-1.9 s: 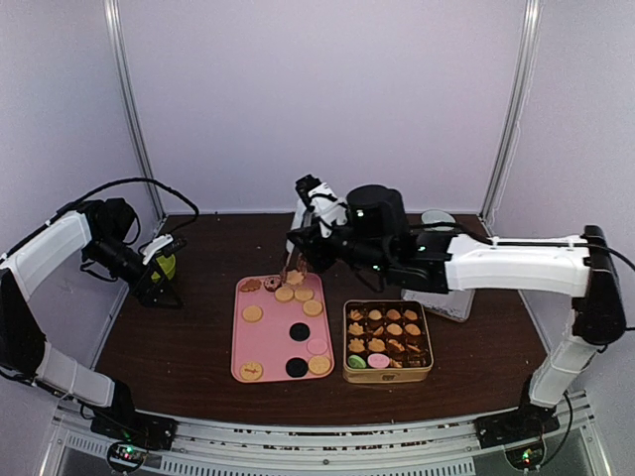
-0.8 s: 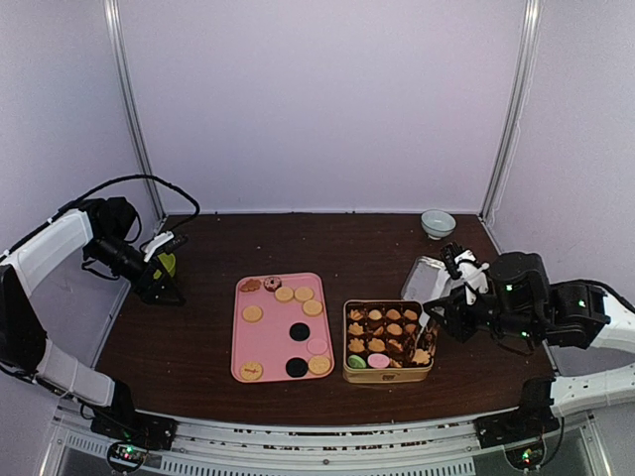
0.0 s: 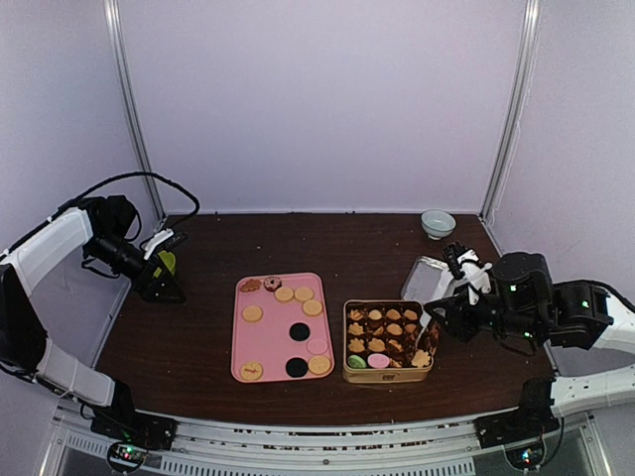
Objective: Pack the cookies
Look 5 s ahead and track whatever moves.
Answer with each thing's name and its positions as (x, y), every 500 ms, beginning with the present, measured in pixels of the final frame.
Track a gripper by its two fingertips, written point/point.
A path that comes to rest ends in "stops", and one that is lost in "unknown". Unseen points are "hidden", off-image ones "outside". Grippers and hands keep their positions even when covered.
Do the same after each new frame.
metal tongs: (435, 313) (436, 310) (433, 317) (427, 314) (403, 312) (396, 315) (392, 315) (397, 301) (384, 316) (375, 323) (375, 322)
robot's right gripper: (426, 308)/(440, 298) (431, 304)/(443, 294) (429, 309)/(440, 301) (426, 301)/(435, 294) (396, 304)/(405, 296) (388, 311)/(395, 303) (378, 316)/(384, 308) (387, 303)/(393, 291) (372, 318)/(378, 301) (364, 324)/(370, 308) (364, 323)/(368, 311)

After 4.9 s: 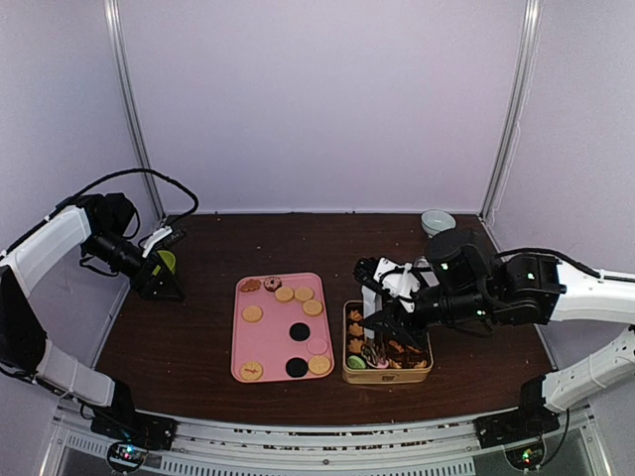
metal tongs: (374, 323) (378, 316) (383, 311) (384, 316) (382, 321) (382, 324) (381, 322) (346, 287) (292, 299) (270, 316) (269, 319)
robot's left gripper: (176, 283)/(184, 298) (176, 284)/(183, 299) (176, 285)/(183, 299) (176, 285)/(183, 299) (176, 285)/(183, 300) (176, 285)/(183, 300) (176, 285)/(183, 300) (175, 285)/(183, 300) (168, 281)/(179, 298) (167, 282)/(179, 300) (161, 277)/(176, 296)
robot's right gripper: (364, 323)/(368, 311) (368, 313)/(373, 303) (373, 309)/(379, 297) (375, 315)/(381, 299) (373, 321)/(378, 307) (374, 323)/(378, 312) (373, 323)/(378, 308) (345, 282)/(353, 270) (256, 283)/(266, 280) (265, 283)/(283, 285) (283, 259)/(323, 258)

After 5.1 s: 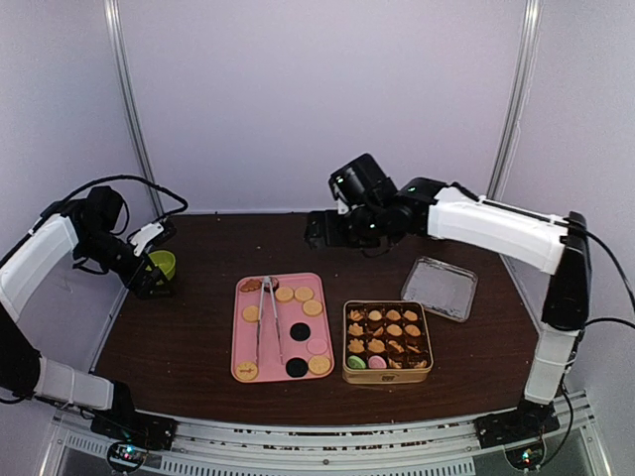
bear-print tin lid: (439, 289) (439, 289) (439, 289) (439, 289) (441, 288) (427, 260) (386, 199) (321, 152) (285, 127) (272, 133) (256, 144)
robot's left gripper: (157, 273)/(174, 293) (144, 268)/(167, 286) (145, 268)/(168, 287) (148, 269)/(170, 288) (151, 271)/(171, 289) (158, 266)/(175, 285) (202, 245)/(210, 262) (238, 183)/(241, 187) (249, 166)/(238, 156) (241, 149)/(222, 140) (234, 151)/(226, 147)
robot's right gripper: (308, 236)/(350, 236) (408, 258)/(439, 259) (394, 270)/(416, 272) (395, 280)/(410, 281) (406, 289)/(410, 289) (412, 261)/(413, 261) (383, 200)/(383, 201) (343, 154)/(343, 155) (322, 124)/(321, 125) (311, 129)/(310, 129) (301, 140)/(297, 143)

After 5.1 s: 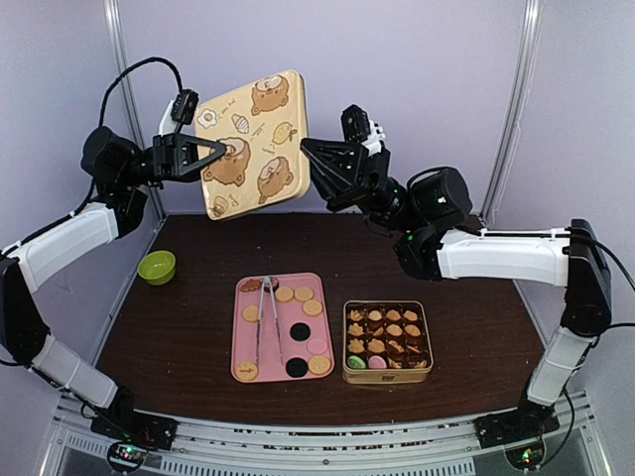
bear-print tin lid: (252, 146) (246, 209) (248, 233) (261, 230) (289, 238) (361, 311) (376, 334) (374, 337) (373, 340) stops
robot's left gripper: (231, 151)/(226, 149) (232, 157)/(227, 155) (239, 168)/(237, 167) (237, 171)/(236, 169) (232, 190)/(233, 177) (255, 245)/(265, 254) (293, 291)/(294, 312) (305, 305)/(305, 324) (316, 324)/(314, 345) (323, 327)/(320, 346) (327, 334)/(325, 345)
robot's right gripper: (302, 144)/(296, 148) (304, 167)/(296, 183) (306, 234)/(310, 240) (277, 244)/(278, 247) (338, 240)/(337, 242) (389, 323)/(390, 325) (404, 331)/(405, 333) (412, 335)/(413, 337) (419, 342)/(423, 346) (428, 318)/(441, 328) (423, 334)/(441, 340)

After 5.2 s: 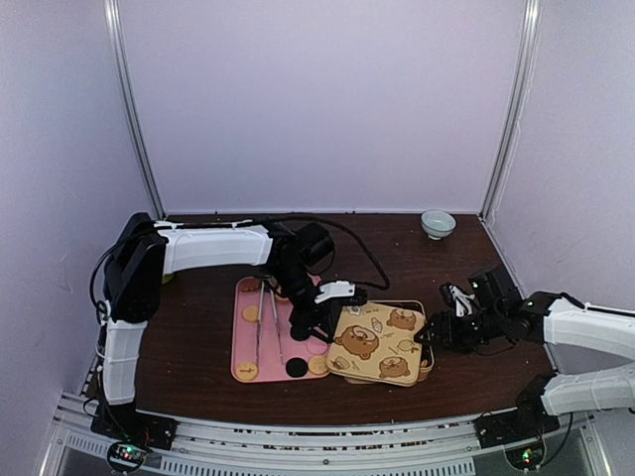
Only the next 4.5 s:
bear-print tin lid: (376, 343) (385, 336) stops
robot's left gripper: (333, 334)/(331, 343) (334, 332)/(332, 344) (320, 336)/(318, 351) (335, 329)/(333, 340) (338, 326)/(339, 332) (349, 312)/(350, 319) (265, 254)/(277, 279) (158, 259)/(187, 272) (143, 257)/(176, 265) (134, 252)/(169, 257)
robot's right gripper: (414, 339)/(432, 344) (415, 336)/(427, 338) (418, 331)/(426, 331) (421, 329)/(427, 330) (422, 329)/(427, 329) (427, 331)/(436, 332) (427, 280)/(462, 285) (475, 259)/(516, 262) (500, 260)/(538, 271) (488, 255)/(523, 263)

